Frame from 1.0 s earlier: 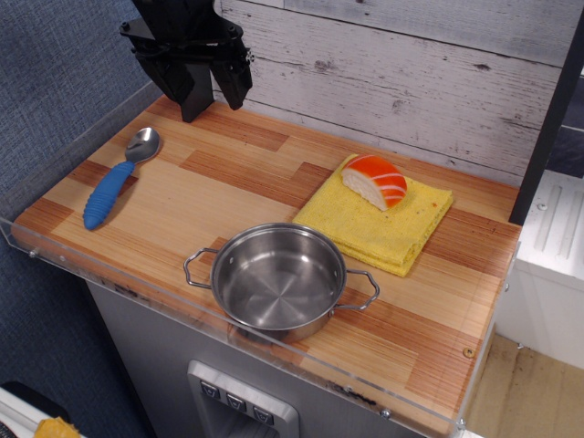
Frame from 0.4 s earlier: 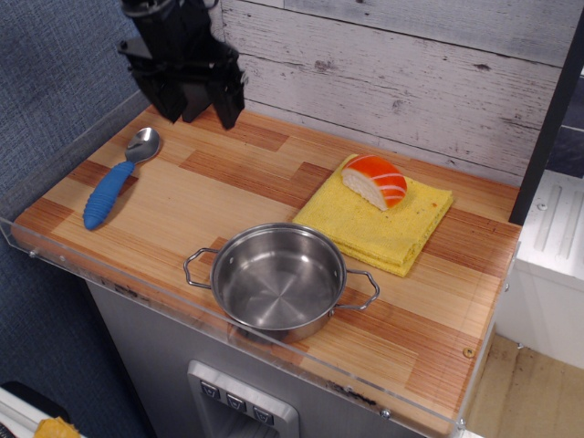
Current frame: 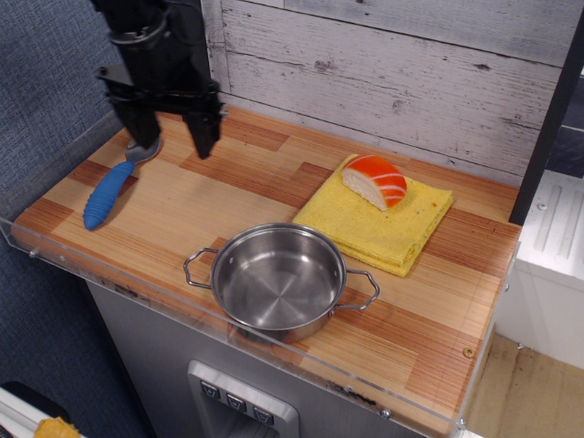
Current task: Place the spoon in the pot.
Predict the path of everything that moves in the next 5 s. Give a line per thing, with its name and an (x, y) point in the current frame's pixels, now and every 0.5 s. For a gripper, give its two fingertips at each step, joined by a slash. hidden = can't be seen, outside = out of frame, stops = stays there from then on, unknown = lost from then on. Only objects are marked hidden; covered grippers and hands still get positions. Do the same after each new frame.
blue-handled spoon: (119, 178) (119, 178) (119, 178) (117, 178) (113, 177) (110, 173) (99, 159) (127, 150) (178, 162) (224, 210) (260, 257)
black robot gripper: (146, 147)/(204, 157) (115, 172)/(172, 181) (86, 183)/(141, 193) (84, 190)/(130, 198) (88, 192)/(120, 198) (84, 188)/(116, 195) (75, 174)/(108, 180) (103, 168)/(140, 173) (158, 187)/(200, 184) (204, 236)/(251, 229) (242, 283)/(290, 274)

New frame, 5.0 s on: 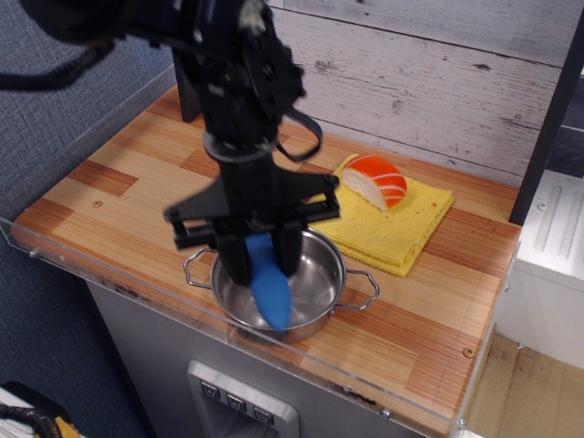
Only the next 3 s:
blue-handled spoon: (260, 257) (292, 291) (294, 320) (292, 313) stops
black robot gripper: (242, 283)/(290, 274) (276, 318)/(323, 308) (277, 348)/(326, 336) (272, 340)/(325, 324) (251, 329)/(332, 304) (231, 283)/(313, 268) (192, 235)/(266, 247)

